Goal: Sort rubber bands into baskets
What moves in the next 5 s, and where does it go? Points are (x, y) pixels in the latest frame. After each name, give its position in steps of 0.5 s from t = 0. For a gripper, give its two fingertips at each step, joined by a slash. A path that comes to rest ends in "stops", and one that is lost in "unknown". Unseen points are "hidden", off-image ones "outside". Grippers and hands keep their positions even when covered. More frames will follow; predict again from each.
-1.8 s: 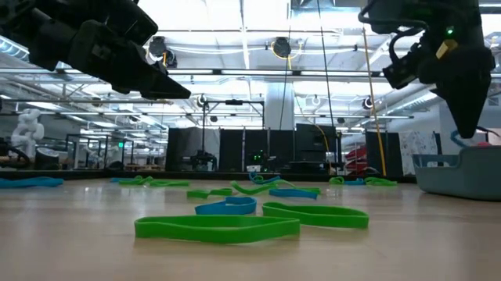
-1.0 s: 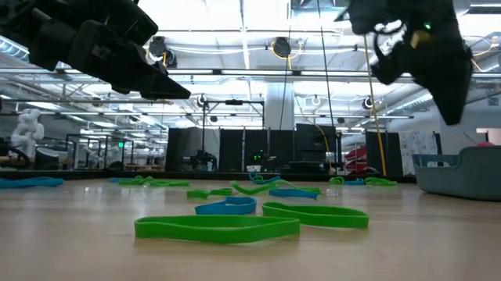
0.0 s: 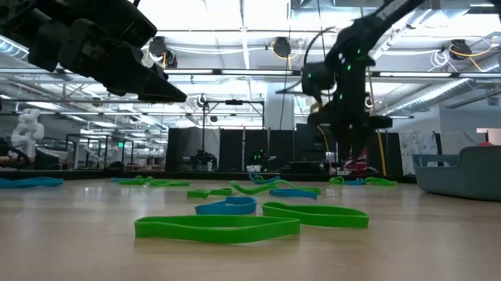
blue rubber band: (355, 182) (355, 182) (355, 181) (356, 180) (349, 144) (365, 114) (438, 111) (467, 137) hidden hidden hidden
robot's left gripper: (184, 97)/(174, 92) (186, 99)/(177, 95) (188, 100)/(179, 96) (187, 99)/(178, 96) (187, 99)/(178, 96) (190, 94)/(180, 89) (189, 95)/(179, 91) (188, 96)/(178, 91) (177, 88)/(166, 81) (161, 87)/(146, 80) (160, 86)/(146, 79)
robot's right gripper: (345, 161)/(353, 160) (340, 176)/(348, 176) (342, 184)/(349, 184) (347, 182)/(347, 182) (340, 136)/(340, 136) (356, 95)/(356, 95) (434, 80)/(434, 80) (473, 125)/(473, 124) (474, 124)/(484, 123) (350, 70)/(357, 86) (286, 78)/(283, 98)

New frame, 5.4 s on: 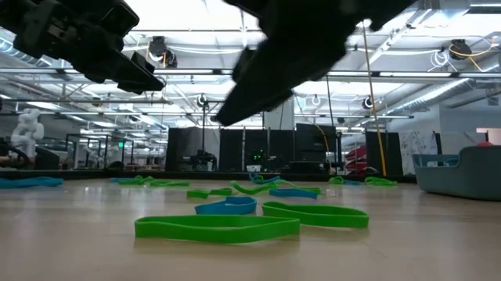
blue rubber band: (227, 206) (229, 206) (229, 205) (217, 148) (344, 125) (412, 133) (480, 142) (456, 155) hidden hidden hidden
robot's left gripper: (160, 86)/(146, 79) (160, 88)/(145, 81) (160, 88)/(145, 80) (149, 81)/(130, 70) (119, 105)/(98, 92) (123, 103)/(107, 92) (116, 111)/(103, 105) (112, 115)/(99, 109) (111, 117)/(98, 110) (89, 139)/(82, 136) (61, 156)/(63, 160)
robot's right gripper: (231, 103)/(222, 117) (213, 201)/(202, 196) (218, 220)/(214, 216) (202, 147)/(202, 147) (336, 127)/(336, 127) (402, 100)/(402, 100) (470, 140)/(470, 140) (457, 150)/(457, 149) (451, 152)/(452, 150) (422, 117)/(425, 122) (281, 12)/(279, 27)

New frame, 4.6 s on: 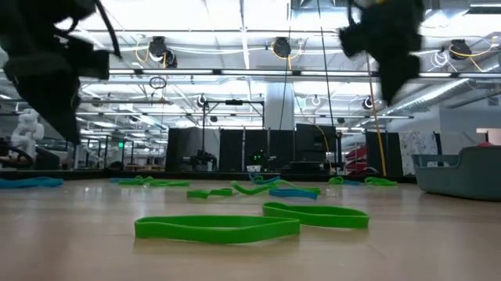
blue rubber band: (30, 182) (30, 182) (30, 182) (31, 182) (48, 169) (77, 146) (105, 123) (123, 113) (140, 103) (154, 99) (161, 104)
robot's left gripper: (78, 144)/(76, 142) (55, 160)/(56, 164) (42, 175)/(41, 181) (39, 179)/(37, 185) (41, 181)/(41, 181) (64, 155)/(64, 155) (115, 117)/(115, 117) (155, 77)/(155, 76) (159, 93)/(159, 93) (163, 86)/(163, 86) (164, 87)/(162, 85)
robot's right gripper: (387, 101)/(391, 108) (279, 4)/(276, 19) (258, 20)/(255, 34) (257, 25)/(255, 39) (258, 26)/(254, 39) (247, 46)/(245, 57) (168, 58)/(174, 65) (162, 58)/(169, 67) (164, 65)/(171, 73) (164, 67)/(171, 75) (169, 76)/(169, 77)

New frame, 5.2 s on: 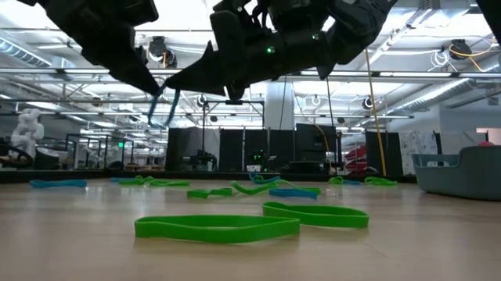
blue rubber band: (164, 105) (252, 105) (400, 110) (455, 130) (467, 136) (479, 142) hidden hidden hidden hidden hidden
robot's left gripper: (160, 94)/(156, 89) (142, 116)/(135, 118) (185, 96)/(177, 93) (194, 94)/(186, 89) (195, 84)/(185, 78) (194, 83)/(183, 77) (194, 83)/(183, 76) (193, 85)/(182, 78) (191, 88)/(180, 80) (188, 102)/(178, 97) (187, 102)/(176, 98)
robot's right gripper: (170, 80)/(170, 80) (248, 84)/(248, 84) (403, 94)/(403, 94) (441, 125)/(441, 125) (454, 139)/(458, 138) (479, 135)/(485, 132) (465, 138)/(473, 136) (418, 140)/(427, 138) (324, 105)/(329, 114) (283, 134)/(288, 135) (271, 165)/(273, 161)

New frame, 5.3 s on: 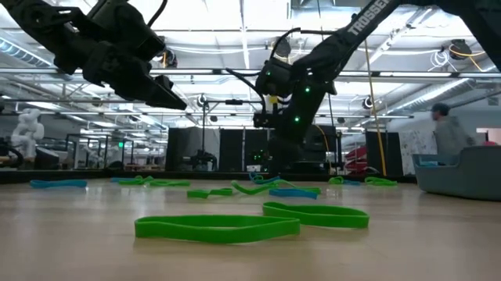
blue rubber band: (265, 179) (265, 179) (265, 179) (265, 179) (270, 138) (297, 100) (363, 112) hidden hidden hidden hidden
robot's right gripper: (271, 174)/(273, 170) (275, 178)/(278, 175) (272, 185)/(275, 182) (280, 184)/(280, 182) (279, 143)/(279, 143) (288, 101)/(288, 101) (404, 104)/(404, 104) (489, 129)/(489, 129) outside outside (363, 113)/(367, 121)

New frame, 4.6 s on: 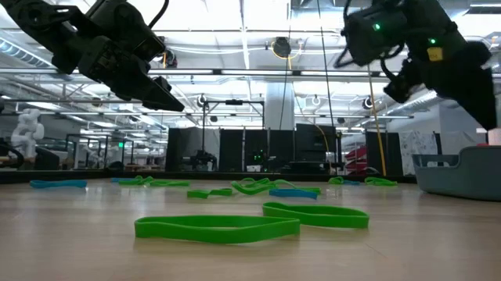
blue rubber band: (293, 193) (293, 193) (293, 193) (293, 193) (297, 192) (323, 145) (384, 94) (423, 97) hidden hidden hidden
robot's left gripper: (181, 108)/(170, 101) (180, 109)/(169, 103) (185, 85)/(166, 79) (194, 99)/(172, 96) (196, 100)/(174, 97) (196, 100)/(175, 98) (186, 101)/(170, 99) (161, 70)/(150, 66) (159, 64)/(146, 58) (161, 70)/(149, 65) (170, 80)/(157, 76)
robot's right gripper: (499, 128)/(497, 127) (330, 106)/(333, 115) (283, 164)/(283, 168) (303, 191)/(304, 190) (309, 197)/(310, 195) (323, 148)/(323, 148) (398, 89)/(398, 89) (465, 114)/(465, 114) (499, 154)/(499, 154) outside/(499, 144) (404, 119)/(406, 119)

